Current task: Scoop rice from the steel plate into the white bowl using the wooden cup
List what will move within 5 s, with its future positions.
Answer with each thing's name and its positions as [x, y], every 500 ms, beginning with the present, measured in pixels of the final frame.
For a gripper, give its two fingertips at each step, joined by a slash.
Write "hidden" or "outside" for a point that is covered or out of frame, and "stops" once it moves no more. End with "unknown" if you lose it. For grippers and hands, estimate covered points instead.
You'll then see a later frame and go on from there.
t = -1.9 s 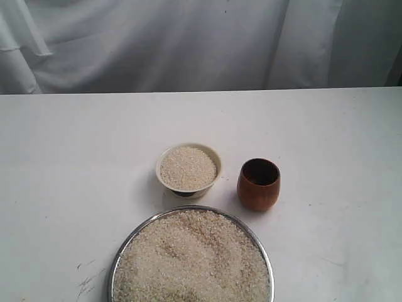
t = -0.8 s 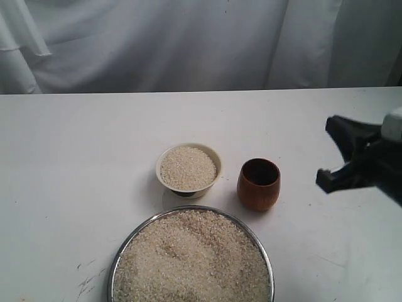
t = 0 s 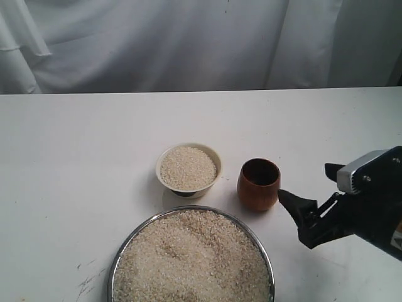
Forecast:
brown wooden cup: [259, 184] [259, 184] [259, 184] [259, 184] [259, 184] [259, 185] [258, 181] [259, 121] hidden [227, 235] hidden
robot's right gripper: [285, 193]/[325, 170] [267, 202]/[303, 163] [257, 208]/[280, 170] [252, 203]/[271, 167] [243, 202]/[263, 170] [242, 203]/[257, 176] [241, 199]/[256, 174] [241, 147]/[262, 115] [242, 137]/[254, 90] [254, 217]/[238, 166] [248, 236]/[220, 193]

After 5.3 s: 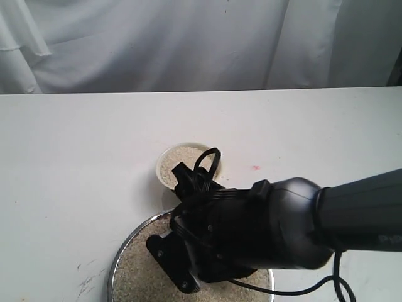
brown wooden cup: hidden hidden hidden hidden [184, 271] [178, 264] [177, 250] [179, 234] hidden hidden hidden
robot's right gripper: [232, 223]/[201, 186] [224, 246]/[186, 213] [222, 281]/[188, 240] [208, 295]/[185, 246] [192, 298]/[183, 245] [176, 291]/[176, 238] [179, 295]/[187, 240] [170, 253]/[186, 201] [183, 203]/[204, 160] [204, 161]/[223, 122] [207, 155]/[211, 114]

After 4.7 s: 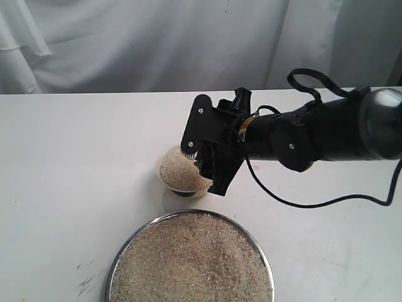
brown wooden cup: hidden hidden [209, 131] [205, 131] [201, 132] [197, 126] [194, 124] [187, 115] hidden [242, 73] [269, 129]
robot's right gripper: [201, 160]/[212, 120] [213, 158]/[212, 118] [213, 155]/[206, 116] [210, 151]/[197, 114] [213, 148]/[193, 116] [209, 137]/[187, 107] [208, 129]/[182, 103] [201, 117]/[171, 94] [201, 117]/[176, 85] [236, 89]/[274, 71] [242, 147]/[271, 127]

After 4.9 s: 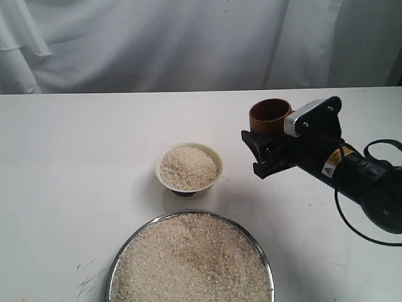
brown wooden cup: [271, 123] [262, 150] [254, 173] [250, 178] [251, 180] stops
robot's right gripper: [244, 135]/[276, 115] [235, 169]/[261, 149] [230, 185]/[253, 163] [226, 190]/[249, 167] [227, 188]/[252, 164] [238, 126]/[265, 103] [305, 68]/[306, 68] [346, 86]/[346, 86] outside outside outside

